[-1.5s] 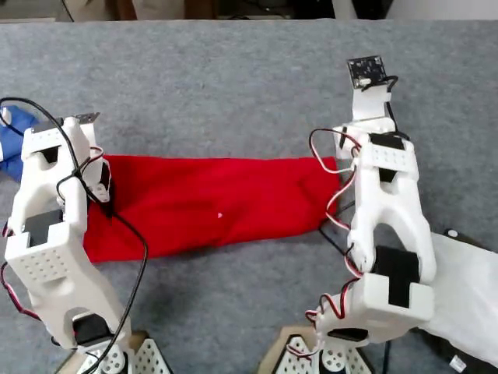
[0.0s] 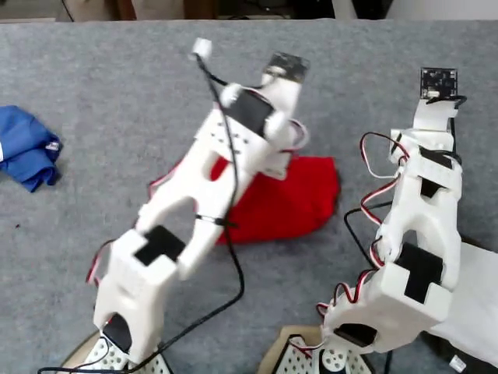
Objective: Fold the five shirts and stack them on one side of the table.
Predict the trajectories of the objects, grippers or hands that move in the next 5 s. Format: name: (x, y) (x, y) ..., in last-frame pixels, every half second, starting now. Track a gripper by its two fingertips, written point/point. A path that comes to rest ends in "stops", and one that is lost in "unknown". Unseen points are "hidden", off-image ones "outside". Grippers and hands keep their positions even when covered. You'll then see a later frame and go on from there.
left gripper: (277, 184)/(272, 185) (309, 198)/(304, 199) (322, 193)/(311, 196) (287, 160)/(267, 168) (184, 116)/(164, 128) (147, 171)/(133, 179) (139, 195)/(132, 201) stops
right gripper: (406, 172)/(416, 172) (406, 172)/(416, 172) (407, 172)/(416, 172) (392, 163)/(402, 162) (344, 144)/(352, 141) (279, 146)/(286, 142) (267, 156)/(274, 152) (277, 164)/(284, 161) (293, 181)/(300, 177) (320, 206)/(327, 202) (315, 189)/(322, 185)

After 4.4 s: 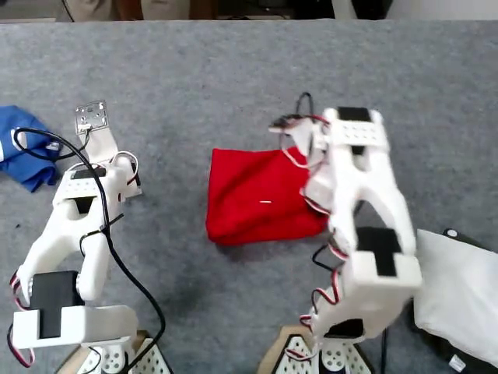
red shirt: (271, 194) (271, 194) (271, 194) (272, 203) (272, 206) (272, 206) (273, 203) stops
left gripper: (140, 193)/(132, 199) (140, 193)/(132, 199) (140, 193)/(132, 199) (140, 193)/(132, 199) (166, 169)/(158, 175) (225, 170)/(217, 172) (236, 169)/(228, 170) (233, 175)/(225, 176) (230, 182)/(222, 184) (227, 190)/(219, 192) (225, 213)/(217, 213)
right gripper: (321, 211)/(328, 207) (317, 187)/(324, 183) (304, 195)/(312, 192) (311, 230)/(318, 226) (334, 193)/(341, 189) (331, 167)/(338, 163) (325, 168)/(332, 164) (325, 179)/(332, 175) (326, 192)/(333, 188) (327, 204)/(334, 200) (326, 212)/(333, 208)

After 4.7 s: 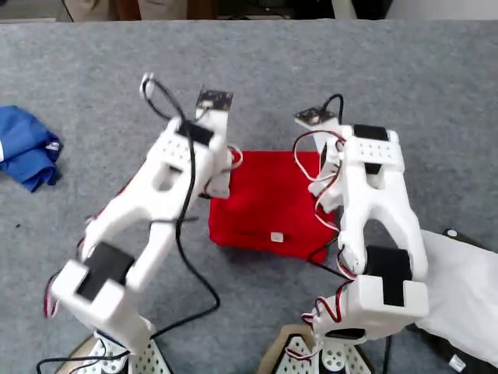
red shirt: (274, 203) (275, 202) (276, 204) (276, 204) (276, 204) (275, 203) (281, 197) (314, 180) (398, 195) (440, 238) (463, 269)
left gripper: (223, 199)/(216, 199) (226, 223)/(218, 223) (216, 221)/(205, 221) (226, 175)/(208, 183) (238, 166)/(219, 172) (231, 171)/(222, 173) (236, 163)/(231, 163) (268, 146)/(263, 147) (342, 183)/(336, 183) (397, 227)/(392, 229) (447, 248)/(428, 258)
right gripper: (326, 210)/(333, 206) (327, 213)/(334, 209) (335, 208)/(342, 204) (328, 213)/(340, 207) (318, 228)/(336, 222) (317, 224)/(327, 220) (327, 217)/(333, 214) (363, 218)/(369, 216) (433, 252)/(439, 253) (456, 292)/(461, 295) (469, 316)/(475, 322)

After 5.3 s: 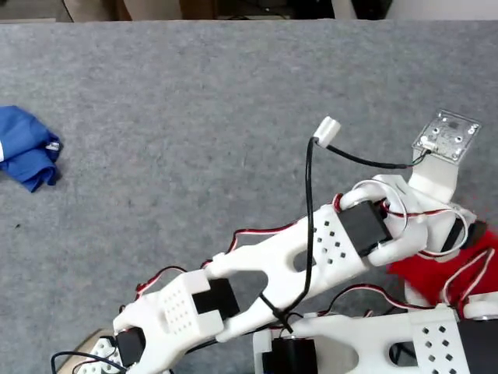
blue shirt with white print: (22, 148) (22, 148) (22, 148) (22, 148) (22, 148) (23, 148) (45, 153) (132, 180) (162, 188) (178, 191) (195, 195)
left gripper: (472, 241)/(432, 259) (408, 189)/(389, 203) (209, 123)/(194, 131) (60, 165)/(44, 171) outside outside (45, 177)/(39, 181) (218, 220)/(212, 223) (209, 225)/(204, 228) (155, 221)/(150, 224) (101, 216)/(97, 220)
right gripper: (469, 316)/(477, 324) (466, 306)/(475, 315) (398, 269)/(411, 269) (333, 242)/(344, 235) (315, 218)/(326, 211) (311, 220)/(322, 213) (317, 220)/(329, 213) (348, 218)/(361, 213) (324, 208)/(336, 203) (286, 195)/(297, 189) (248, 182)/(258, 175)

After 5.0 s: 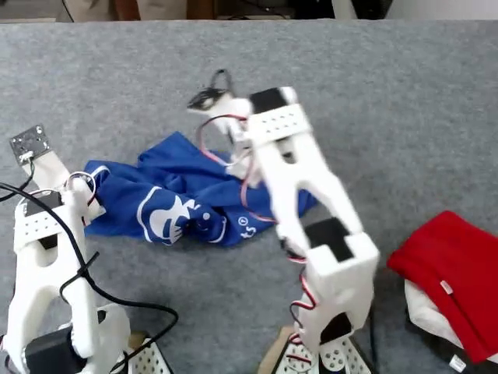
blue shirt with white print: (195, 195) (190, 198) (185, 200) (245, 175) (311, 153) (311, 153) (312, 154) (272, 157) (214, 168) (226, 175) (240, 173)
left gripper: (101, 216)/(97, 220) (96, 210)/(82, 220) (90, 203)/(68, 220) (55, 211)/(32, 228) (53, 222)/(30, 238) (63, 233)/(40, 249) (72, 239)/(49, 256) (75, 238)/(53, 255) (75, 238)/(53, 255) (83, 234)/(61, 251) (119, 210)/(99, 225)
right gripper: (248, 182)/(258, 175) (216, 189)/(224, 184) (184, 196)/(190, 192) (272, 165)/(278, 162) (363, 145)/(371, 143) (264, 140)/(277, 131) (229, 152)/(239, 144) (200, 142)/(206, 138) (177, 123)/(183, 118) (261, 102)/(267, 98) (342, 130)/(349, 128)

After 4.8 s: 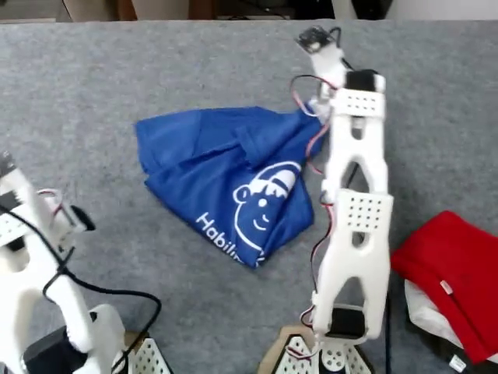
blue shirt with white print: (231, 175) (254, 171) (260, 171) (260, 171) (260, 171) (260, 171) (259, 171) (258, 171) (258, 171) (259, 171) (264, 168)
left gripper: (94, 229)/(73, 245) (155, 180)/(139, 196) (167, 174)/(154, 186) (167, 175)/(155, 186) (167, 175)/(155, 186) (167, 174)/(155, 185) (161, 173)/(150, 184) stops
right gripper: (322, 122)/(328, 118) (371, 142)/(379, 141) (333, 127)/(344, 123) (289, 128)/(304, 123) (283, 133)/(298, 128) (286, 138)/(300, 133) (289, 138)/(300, 134) (293, 139)/(300, 136) (297, 137)/(303, 134) (303, 127)/(309, 125) (335, 103)/(341, 102)

